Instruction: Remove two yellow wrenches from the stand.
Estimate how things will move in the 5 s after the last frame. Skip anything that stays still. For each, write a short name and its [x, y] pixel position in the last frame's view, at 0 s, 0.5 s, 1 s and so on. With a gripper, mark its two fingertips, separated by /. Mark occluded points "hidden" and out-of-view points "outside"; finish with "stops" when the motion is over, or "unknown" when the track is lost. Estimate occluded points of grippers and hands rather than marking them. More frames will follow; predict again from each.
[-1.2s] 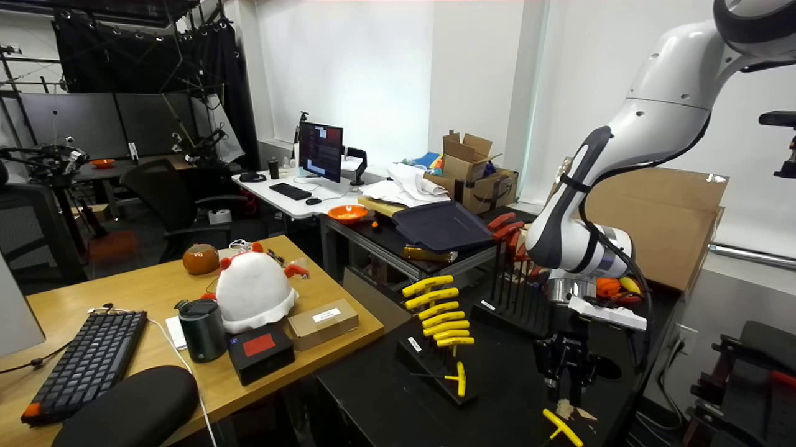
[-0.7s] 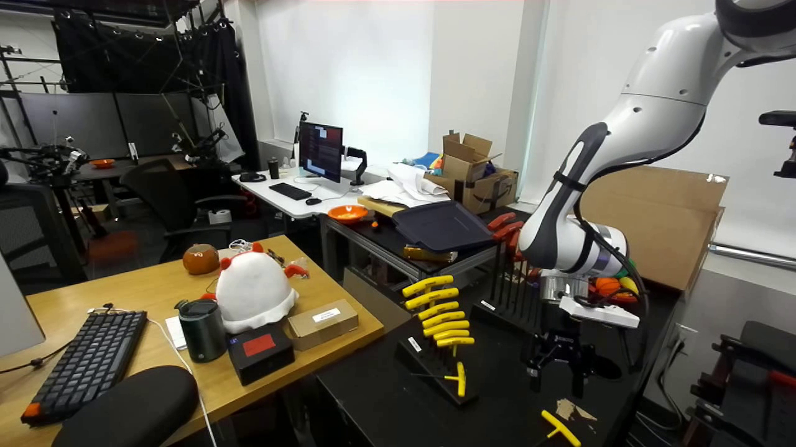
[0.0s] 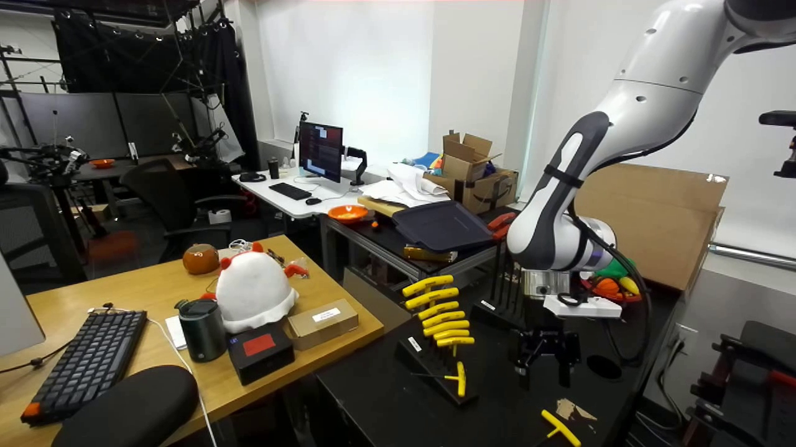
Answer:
yellow T-handle wrench: [453, 377] [453, 378] [454, 378] [454, 379] [455, 379] [455, 380] [459, 379] [478, 374] [502, 370] [526, 373] [543, 381]
gripper: [564, 386]/[527, 389] [531, 375]/[495, 378] [510, 384]/[474, 389] [494, 387]/[458, 392] [487, 388]/[457, 393] [470, 390]/[461, 391] [472, 388]/[464, 389] [495, 384]/[488, 385] [518, 378]/[511, 379] [543, 382]/[536, 383] [562, 389]/[555, 392]

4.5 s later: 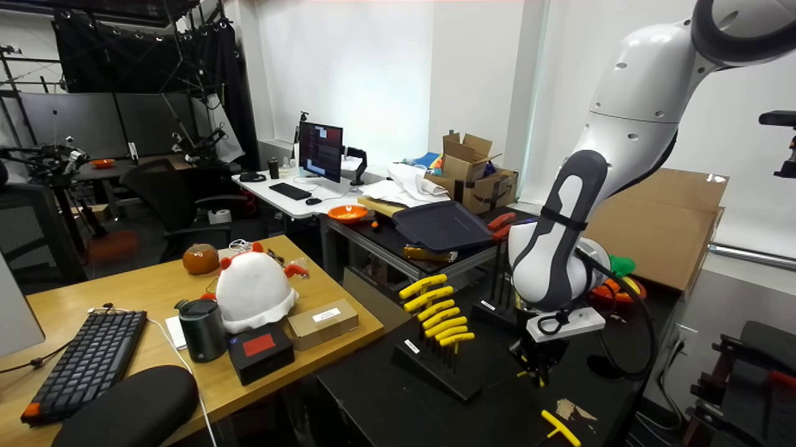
yellow T-handle wrench: [527, 374] [544, 382] [549, 388] [548, 392] [543, 391] [540, 396] stops
gripper: [544, 382]/[537, 384] [563, 390]/[557, 392] [579, 395]/[574, 398] [575, 396]/[570, 400] [567, 392]/[562, 396] [565, 386]/[556, 395] [562, 370]/[540, 390] [556, 356]/[531, 374] [555, 344]/[527, 357] [547, 334]/[519, 347] [543, 327]/[516, 341]

